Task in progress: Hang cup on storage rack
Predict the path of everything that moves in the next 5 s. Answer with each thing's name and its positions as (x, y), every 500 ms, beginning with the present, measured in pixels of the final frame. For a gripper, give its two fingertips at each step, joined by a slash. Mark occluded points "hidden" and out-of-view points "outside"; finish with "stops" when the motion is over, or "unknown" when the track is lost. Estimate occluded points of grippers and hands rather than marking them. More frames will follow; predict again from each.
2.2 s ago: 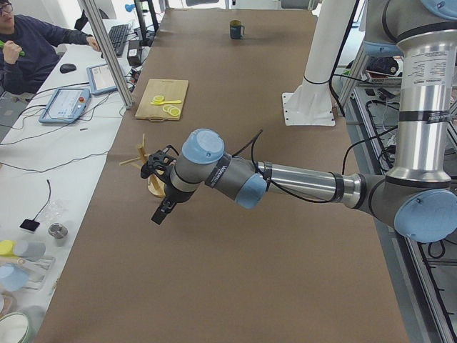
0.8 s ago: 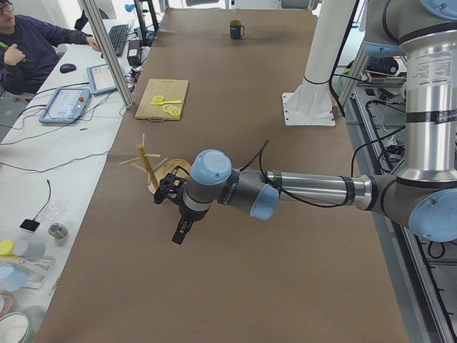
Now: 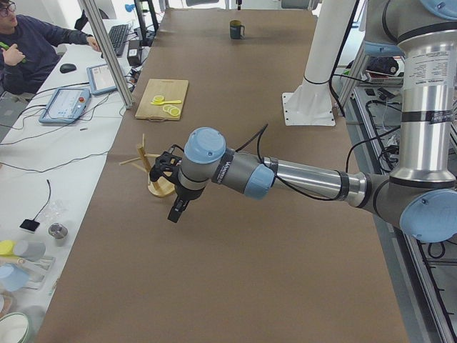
dark blue mug with yellow interior: (236, 29) (236, 29) (236, 29) (236, 30) (231, 29) (222, 28) (213, 27) (210, 40) (206, 53) (204, 67) (207, 80)
robot's right gripper: (238, 12)/(236, 7) (237, 21)/(236, 15) (235, 25)/(234, 20) (234, 26)/(233, 24) (231, 25)/(231, 24) (223, 24)/(223, 23) (213, 24)/(214, 24) (205, 34)/(205, 33) (204, 48)/(205, 48) (210, 65)/(211, 65) (213, 81)/(214, 81)

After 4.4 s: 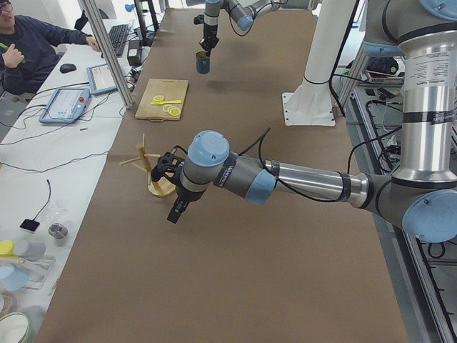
dark blue mug with yellow interior: (203, 63) (206, 77) (209, 90) (212, 97) (215, 99) stops
robot's left gripper: (174, 218)/(187, 196) (173, 218)/(187, 196) (173, 219)/(187, 197) (173, 220)/(187, 197) (173, 219)/(187, 197) (173, 219)/(187, 197) (173, 216)/(187, 194) (170, 207)/(186, 186) (172, 192)/(190, 173) (177, 178)/(196, 162) (185, 161)/(204, 146)
robot's right gripper: (208, 60)/(209, 60) (214, 76)/(214, 76) (214, 88)/(214, 88) (220, 93)/(220, 93) (221, 94)/(222, 94) (214, 89)/(227, 88) (210, 75)/(225, 72) (209, 55)/(220, 49) (210, 41)/(216, 32) (217, 21)/(218, 13) (227, 10)/(227, 3)

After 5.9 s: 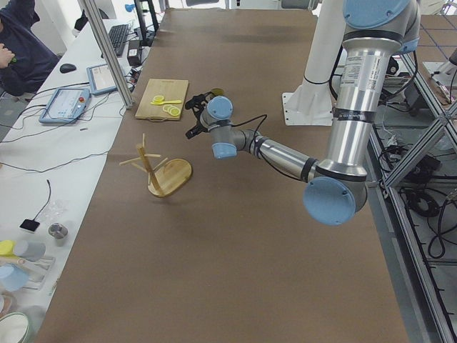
dark blue mug with yellow interior: (217, 101) (217, 101) (217, 101) (217, 101) (217, 101) (217, 101) (217, 101) (216, 100) (216, 99) (212, 95) (206, 89)
robot's left gripper: (191, 136)/(207, 126) (196, 126)/(211, 118) (210, 118)/(222, 110) (212, 116)/(221, 110) (211, 115)/(218, 111) (209, 115)/(215, 110) (209, 114)/(213, 110) (210, 111)/(212, 109) (211, 110)/(211, 109) (209, 108)/(210, 107) (205, 102)/(206, 101)

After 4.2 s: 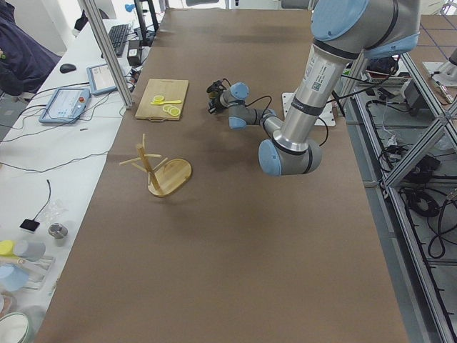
dark blue mug with yellow interior: (216, 99) (210, 93) (203, 87) (190, 82) (177, 77) (165, 85) (154, 101) (150, 113) (150, 122) (150, 131) (150, 135)
robot's left gripper: (211, 110)/(211, 109) (208, 105)/(208, 104) (204, 98)/(204, 98) (198, 89)/(198, 88) (187, 82)/(186, 81) (171, 90)/(170, 90) (162, 105)/(161, 105) (156, 116)/(155, 116) (158, 123)/(157, 123) (160, 129)/(159, 129) (160, 132)/(159, 132)

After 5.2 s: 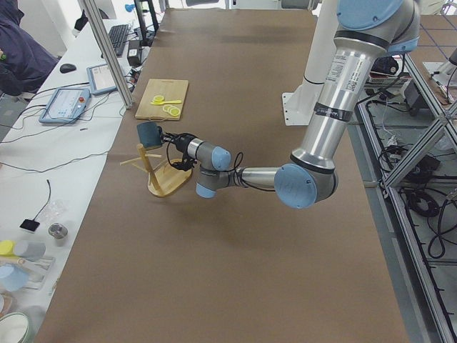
robot's left gripper: (160, 132)/(159, 132) (160, 133)/(159, 133) (167, 133)/(155, 132) (173, 129)/(158, 127) (181, 122)/(166, 120) (193, 119)/(178, 116) (201, 119)/(190, 108) (207, 117)/(202, 100) (212, 124)/(213, 104) (209, 129)/(218, 108) (207, 139)/(221, 121)

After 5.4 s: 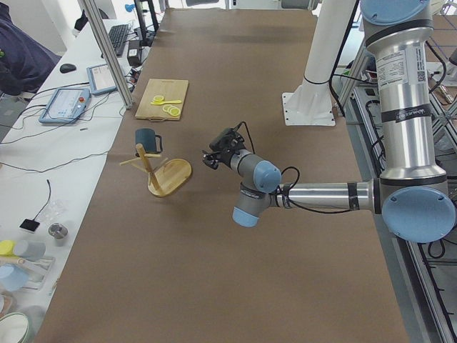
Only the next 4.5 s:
robot's left gripper: (204, 151)/(221, 135) (191, 165)/(210, 150) (176, 187)/(196, 173) (168, 221)/(189, 207) (175, 257)/(191, 235) (196, 280)/(206, 253) (220, 277)/(223, 249) (223, 256)/(226, 229) (220, 242)/(224, 217) (222, 243)/(225, 218)

